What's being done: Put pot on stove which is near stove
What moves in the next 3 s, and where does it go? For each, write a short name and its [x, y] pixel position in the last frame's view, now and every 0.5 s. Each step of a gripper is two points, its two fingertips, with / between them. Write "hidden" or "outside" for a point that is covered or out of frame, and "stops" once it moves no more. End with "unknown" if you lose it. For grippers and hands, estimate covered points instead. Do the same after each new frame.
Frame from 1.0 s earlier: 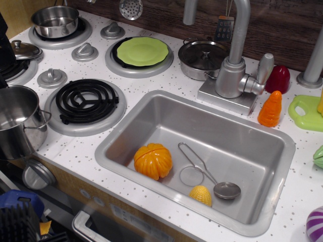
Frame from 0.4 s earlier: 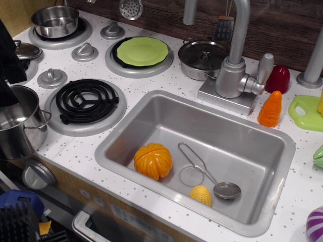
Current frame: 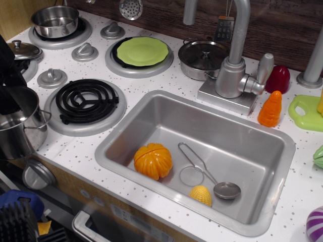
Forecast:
tall steel pot with two handles: [13, 122] [11, 122] [18, 111] [39, 88] [55, 87] [72, 87] [82, 87]
black robot gripper: [12, 111]/[20, 90] [13, 106]/[18, 95] [25, 92]/[26, 87] [47, 68]/[48, 64] [63, 70]/[64, 65] [78, 72]/[79, 67] [87, 73]/[88, 68]

